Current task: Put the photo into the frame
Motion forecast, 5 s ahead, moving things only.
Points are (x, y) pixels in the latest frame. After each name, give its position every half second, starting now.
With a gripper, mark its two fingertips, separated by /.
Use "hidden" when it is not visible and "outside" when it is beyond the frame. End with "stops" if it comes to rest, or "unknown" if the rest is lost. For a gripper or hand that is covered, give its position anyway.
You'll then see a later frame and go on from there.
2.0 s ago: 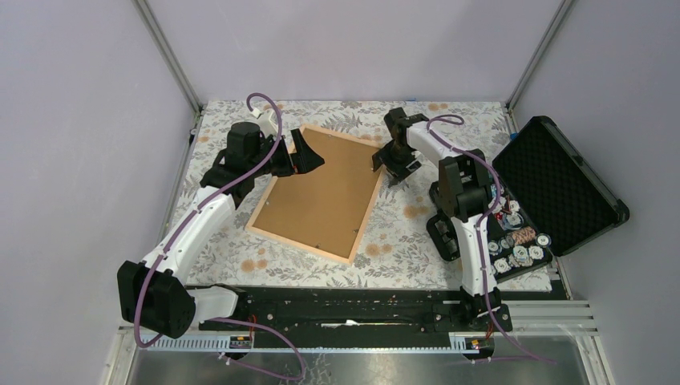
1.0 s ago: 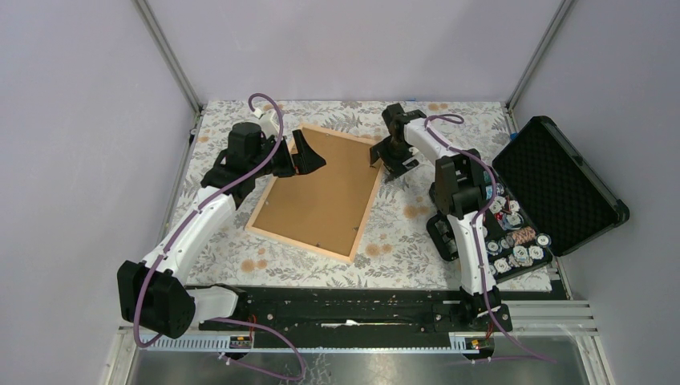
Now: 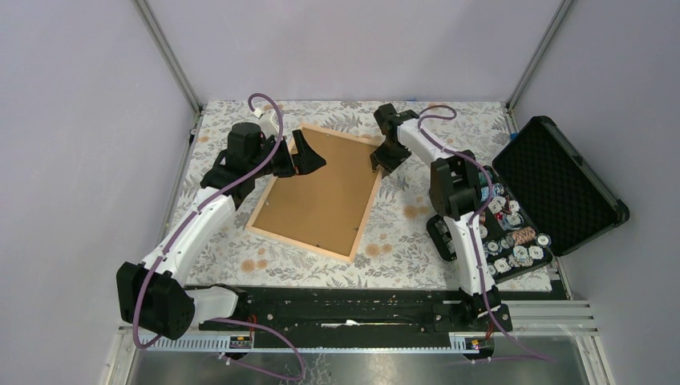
robot's left gripper: (302, 164)/(325, 161) (302, 164)/(325, 161) (302, 164)/(325, 161) (302, 164)/(325, 161) (301, 162)/(325, 160) (284, 149)/(310, 150) (258, 120)/(286, 118) (350, 207)/(375, 209) (369, 205)/(387, 208) (363, 205)/(383, 210) (365, 208)/(373, 210)
robot's right gripper: (376, 170)/(384, 177) (376, 171)/(384, 174) (378, 171)/(384, 170) (370, 161)/(387, 160) (369, 179)/(392, 177) (405, 162)/(435, 154) (441, 160)/(475, 158) (436, 177)/(464, 185) (486, 182)/(514, 193) (484, 184)/(514, 195) (480, 184)/(511, 195)

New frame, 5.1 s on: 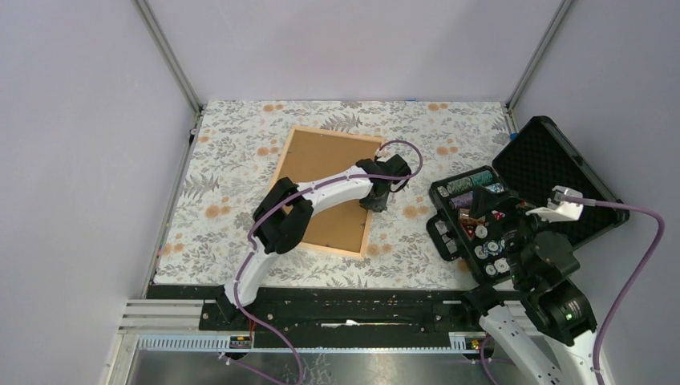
wooden picture frame with photo: (323, 190) (321, 188) (320, 186) (319, 184) (317, 180) (323, 175) (341, 170) (354, 170) (359, 165) (339, 154) (336, 163)
robot's left gripper: (367, 208)/(372, 209) (364, 206)/(368, 207) (361, 190)/(365, 191) (357, 192)/(361, 193) (352, 188)/(357, 189) (337, 175)/(370, 187) (343, 194)/(372, 213) (337, 198)/(348, 206) (340, 191)/(347, 197) (313, 156)/(322, 157) (294, 175)/(299, 172)
robot's right gripper: (476, 184)/(506, 195) (440, 182)/(469, 196) (411, 172)/(429, 189) (355, 177)/(365, 192) (346, 174)/(348, 179) (353, 168)/(356, 173) (367, 165)/(370, 171) (374, 165)/(377, 171) (391, 126)/(405, 150) (427, 108)/(448, 125) (413, 124)/(434, 140)

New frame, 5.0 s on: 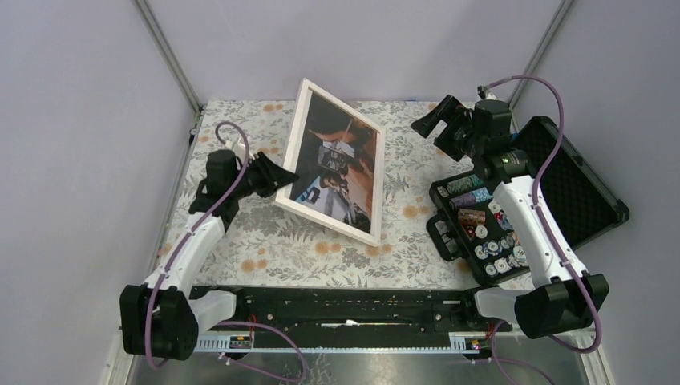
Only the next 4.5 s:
wooden picture frame with photo: (336, 164) (343, 172) (349, 178) (348, 177) (348, 186) (348, 185) (347, 179) (338, 168) (344, 149) (346, 144)
robot's left gripper: (295, 179)/(299, 175) (305, 201)/(307, 198) (307, 209)/(309, 205) (309, 210)/(311, 206) (292, 229)/(308, 211) (290, 227)/(308, 210) (308, 228)/(328, 214) (346, 225)/(364, 212) (386, 191)/(403, 178) (385, 161)/(409, 157)
robot's right gripper: (413, 125)/(434, 140) (411, 131)/(433, 146) (410, 136)/(431, 151) (387, 171)/(409, 181) (387, 188)/(411, 196) (388, 195)/(411, 202) (379, 179)/(402, 184) (359, 133)/(381, 138) (401, 112)/(427, 122) (429, 102)/(459, 107)

